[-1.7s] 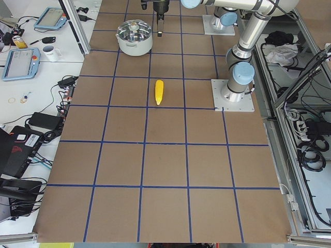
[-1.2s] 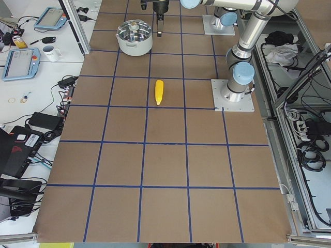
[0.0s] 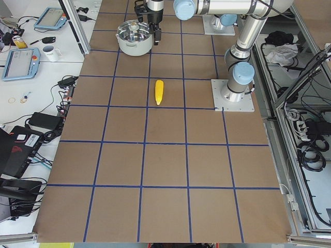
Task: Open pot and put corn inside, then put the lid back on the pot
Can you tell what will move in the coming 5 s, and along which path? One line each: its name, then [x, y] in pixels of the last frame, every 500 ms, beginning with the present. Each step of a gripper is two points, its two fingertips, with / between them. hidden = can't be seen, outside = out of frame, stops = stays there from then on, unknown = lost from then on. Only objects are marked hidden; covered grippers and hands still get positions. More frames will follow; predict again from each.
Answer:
glass pot lid: [134, 30] [134, 30] [134, 30] [134, 30] [134, 30] [134, 30] [134, 30] [134, 30] [136, 27] [143, 17] [149, 7]
robot's left gripper: [155, 44]/[151, 34] [160, 56]/[151, 47] [162, 64]/[149, 59] [158, 70]/[143, 66] [157, 72]/[142, 69] [163, 75]/[149, 74] [170, 81]/[156, 81] [163, 85]/[150, 85] [165, 88]/[152, 89] [166, 91]/[153, 91] [164, 91]/[154, 91]
robot's right gripper: outside outside outside outside [141, 1]/outside [130, 26]/[133, 18] [131, 31]/[134, 23] [131, 29]/[133, 22] [132, 29]/[133, 24] [131, 22]/[132, 18] [140, 1]/outside

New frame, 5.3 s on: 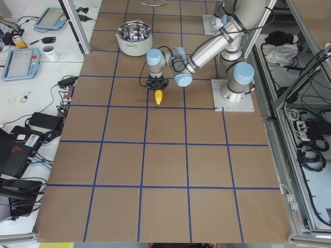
yellow corn cob: [159, 91] [149, 83] [140, 74] [132, 60] [127, 37] [126, 30] [127, 26] [130, 27] [132, 28] [135, 29] [135, 31]
robot's left gripper: [162, 91]/[156, 91] [160, 88]/[155, 89] [142, 77]/[137, 78] [135, 58]/[130, 58] [129, 39]/[125, 39] [126, 28]/[121, 27] [128, 25]/[124, 25] [132, 24]/[128, 24] [134, 25]/[130, 25] [137, 29]/[133, 29] [137, 31]/[133, 31]

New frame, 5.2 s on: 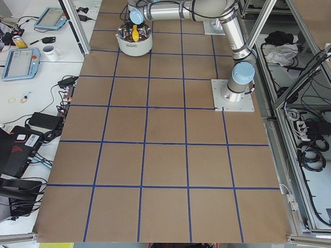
robot's left gripper: [137, 32]/[133, 32] [137, 33]/[133, 33] [138, 33]/[131, 33] [140, 30]/[128, 30] [140, 23]/[127, 22] [135, 31]/[120, 29] [144, 45]/[130, 41] [145, 47]/[133, 41] [143, 46]/[135, 37] [145, 42]/[142, 32] [147, 42]/[145, 33]
robot's right gripper: outside outside outside outside outside outside [133, 17]/[134, 13] [130, 23]/[131, 19] [129, 24]/[131, 20] [130, 26]/[132, 22] [131, 27]/[133, 23]

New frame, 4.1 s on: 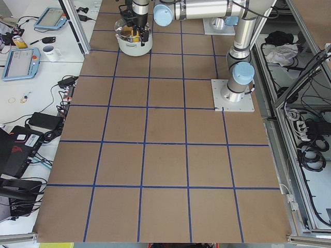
robot's left gripper: [143, 45]/[136, 35] [146, 42]/[143, 33] [147, 42]/[145, 33] [147, 40]/[147, 30] [152, 41]/[152, 32] [155, 42]/[155, 32] stops
robot's right gripper: [130, 25]/[131, 21] [131, 26]/[132, 22] [131, 27]/[133, 23] [131, 27]/[133, 23] [131, 27]/[133, 23] [131, 28]/[133, 24] [131, 28]/[133, 24] [132, 28]/[133, 24] [131, 29]/[133, 24] [131, 23]/[135, 16] [151, 3]/outside

